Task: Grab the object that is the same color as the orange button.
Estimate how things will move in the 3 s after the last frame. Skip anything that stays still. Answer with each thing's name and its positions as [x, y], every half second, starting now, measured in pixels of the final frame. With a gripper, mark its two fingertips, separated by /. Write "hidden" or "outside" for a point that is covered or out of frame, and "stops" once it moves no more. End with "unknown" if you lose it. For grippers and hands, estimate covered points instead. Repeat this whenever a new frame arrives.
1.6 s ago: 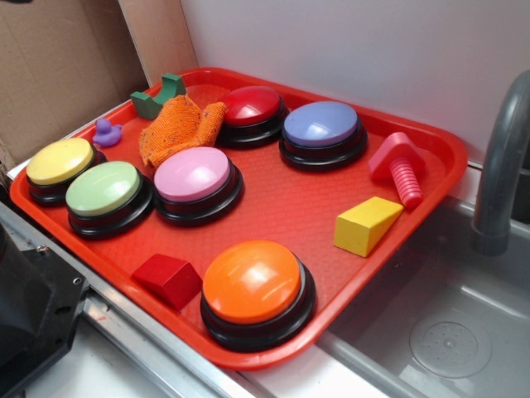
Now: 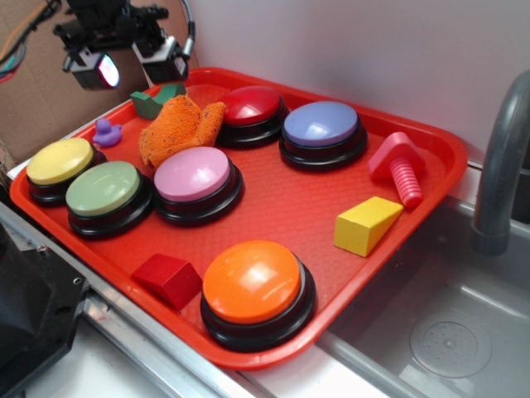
orange knitted cloth: [180, 133] [180, 133] [180, 135] [179, 136] [174, 118] [165, 70] [163, 41]
robot's right gripper: [112, 85]/[167, 79] [135, 117]/[185, 111] [150, 145]/[196, 141] [160, 154]/[188, 152] [160, 138]/[178, 136] [149, 67]/[167, 65] [156, 31]/[173, 31]

